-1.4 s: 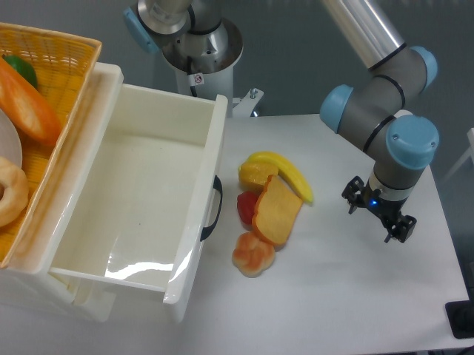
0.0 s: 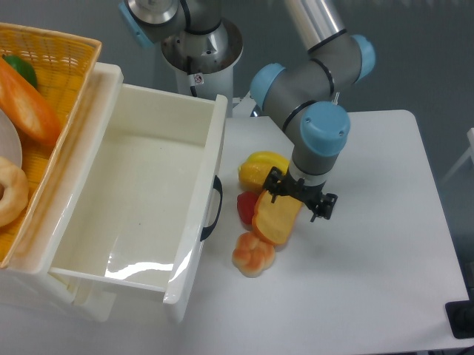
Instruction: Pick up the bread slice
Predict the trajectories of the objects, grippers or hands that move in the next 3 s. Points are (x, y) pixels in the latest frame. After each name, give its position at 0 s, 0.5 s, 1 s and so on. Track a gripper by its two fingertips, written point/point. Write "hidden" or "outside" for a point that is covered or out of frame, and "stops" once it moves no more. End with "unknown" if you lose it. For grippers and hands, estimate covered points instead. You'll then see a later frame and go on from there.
bread slice: (276, 211) (276, 211) (276, 211) (276, 211) (277, 214) (306, 222) (351, 232)
red bell pepper: (250, 208) (250, 208) (250, 208) (250, 208) (243, 201) stops
gripper: (310, 216)/(274, 199) (301, 215)/(264, 200) (287, 214)/(252, 200) (279, 212)/(254, 202) (269, 205)/(269, 205) (298, 211)/(298, 211) (358, 223)/(358, 223)

